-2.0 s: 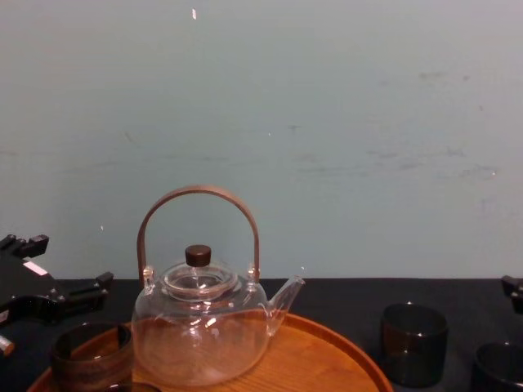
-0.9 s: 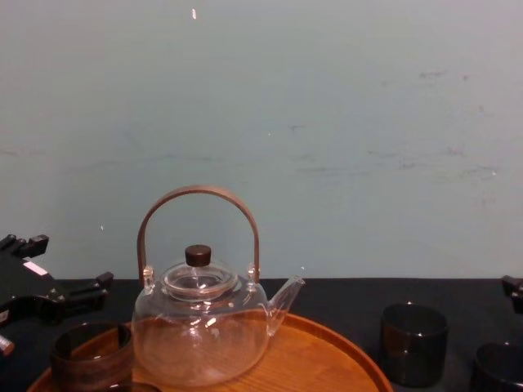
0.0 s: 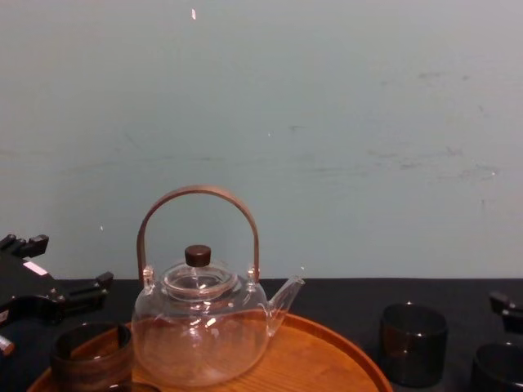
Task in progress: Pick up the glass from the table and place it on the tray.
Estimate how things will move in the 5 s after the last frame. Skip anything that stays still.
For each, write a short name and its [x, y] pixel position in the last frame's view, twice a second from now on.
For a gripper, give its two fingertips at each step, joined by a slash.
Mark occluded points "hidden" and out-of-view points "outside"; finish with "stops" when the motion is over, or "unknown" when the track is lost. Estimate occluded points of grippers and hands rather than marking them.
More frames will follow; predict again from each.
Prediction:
right gripper: [493, 301]/[521, 268] [494, 343]/[521, 309] outside outside outside outside outside outside outside outside outside

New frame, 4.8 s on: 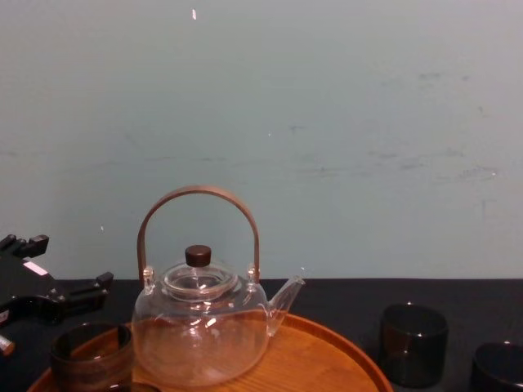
dark tinted glass: [508, 386] [508, 386] [508, 386] [508, 386] [508, 386] [508, 386] [508, 386] [502, 381] [485, 369] [469, 357] [425, 354]

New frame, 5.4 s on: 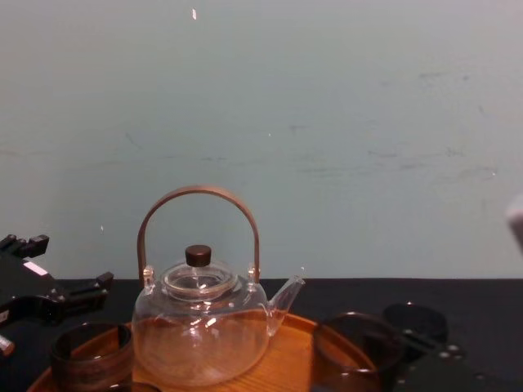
dark tinted glass: [356, 364] [287, 380] [250, 390] [242, 390] stops
right gripper: [315, 390]/[367, 344] [252, 390]/[302, 358] [218, 390]/[267, 377] [209, 390]/[259, 384] [205, 390]/[258, 388] [201, 390]/[256, 390] [210, 390]/[268, 378] [256, 390]/[316, 352] [314, 386]/[376, 327] [391, 368]/[449, 322] [467, 350]/[521, 317]

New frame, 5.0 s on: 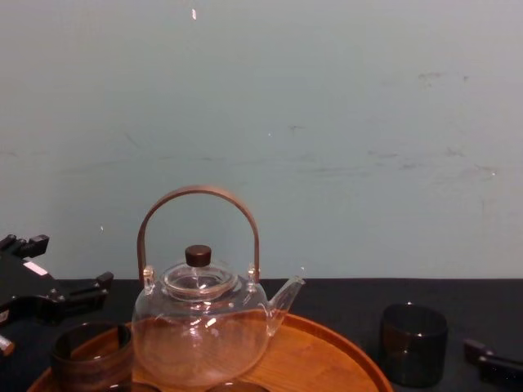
dark tinted glass: [413, 345] [413, 345] [413, 345] [413, 345] [411, 344] [409, 344] [409, 343] [409, 338] [410, 332] [384, 329] [351, 326]
right gripper: [467, 350]/[521, 317] [438, 346]/[493, 315] [409, 343]/[463, 314] [398, 344]/[450, 316] [388, 342]/[439, 315] [380, 341]/[430, 314] [382, 339]/[429, 313] [383, 334]/[430, 307] [384, 327]/[431, 300] [357, 325]/[405, 295] [324, 324]/[372, 290]

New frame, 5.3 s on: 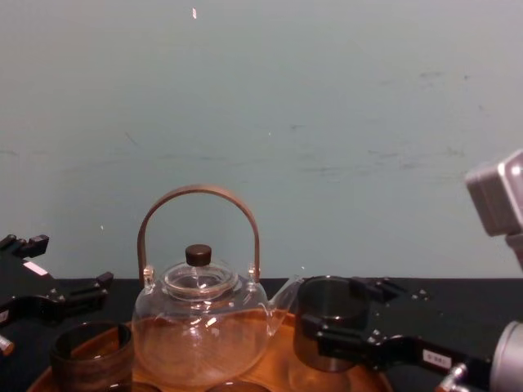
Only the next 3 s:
dark tinted glass: [331, 324] [321, 339] [311, 353] [307, 359] stops
right gripper: [304, 323]/[352, 287] [294, 334]/[343, 295] [284, 345]/[334, 303] [289, 332]/[341, 291] [305, 305]/[359, 265] [402, 294]/[460, 259] [469, 301]/[515, 268]

